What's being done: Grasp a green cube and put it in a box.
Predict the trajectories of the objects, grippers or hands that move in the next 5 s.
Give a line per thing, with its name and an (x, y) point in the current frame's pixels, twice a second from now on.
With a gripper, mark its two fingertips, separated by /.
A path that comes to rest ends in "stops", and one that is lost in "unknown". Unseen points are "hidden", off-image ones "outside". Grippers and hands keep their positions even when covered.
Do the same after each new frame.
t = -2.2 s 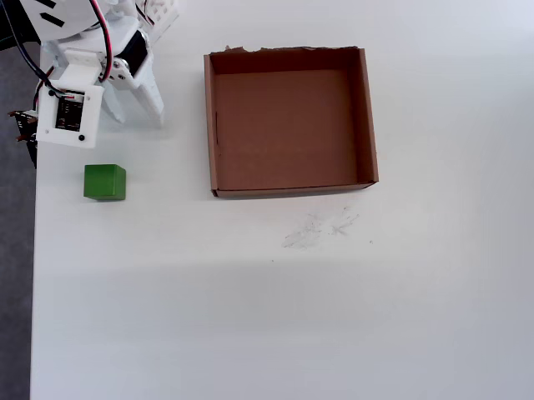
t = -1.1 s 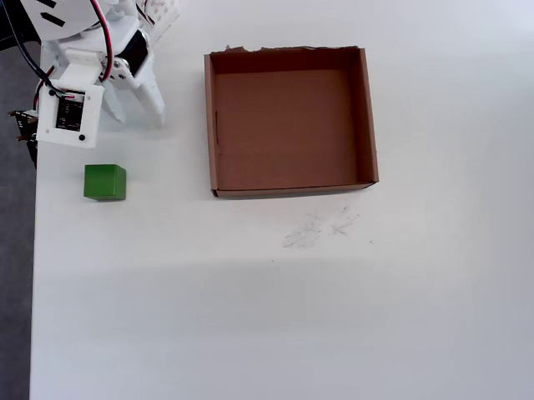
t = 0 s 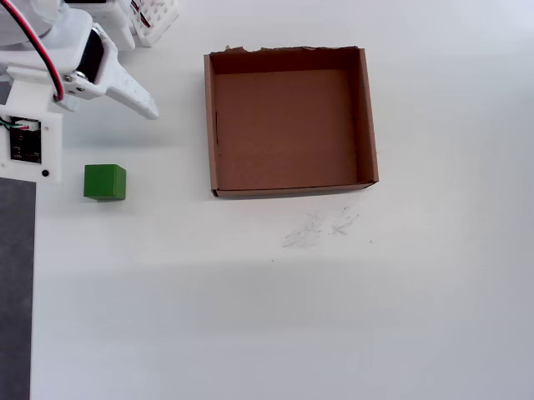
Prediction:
green cube: (105, 182) (105, 182) (105, 182) (105, 182) (105, 182) (105, 182) (103, 182) (108, 179) (113, 176) (168, 148) (223, 120)
gripper: (89, 115)/(138, 127) (62, 159)/(112, 167) (65, 189)/(112, 197) (77, 196)/(117, 202) (91, 191)/(122, 195) (93, 192)/(112, 194) (94, 197)/(106, 198) (97, 195)/(107, 196) (105, 188)/(115, 189) (126, 184)/(137, 185) (191, 160)/(201, 160)

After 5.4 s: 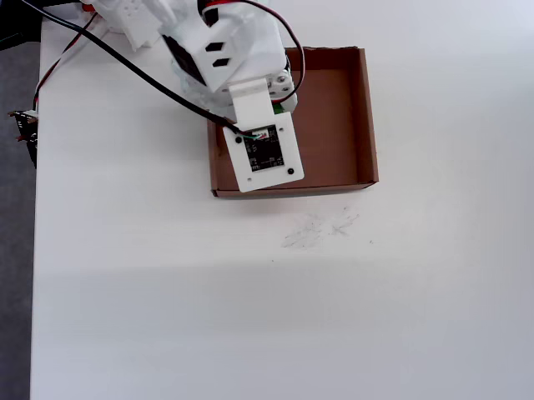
green cube: (266, 97) (258, 97) (255, 105) (255, 112) stops
gripper: (246, 135)/(256, 134) (241, 123)/(251, 121) (238, 125)/(257, 122) (180, 154)/(203, 155) (114, 148)/(132, 150) (113, 131)/(127, 133) (113, 122)/(126, 123) (113, 120)/(125, 121) (116, 118)/(128, 120) stops

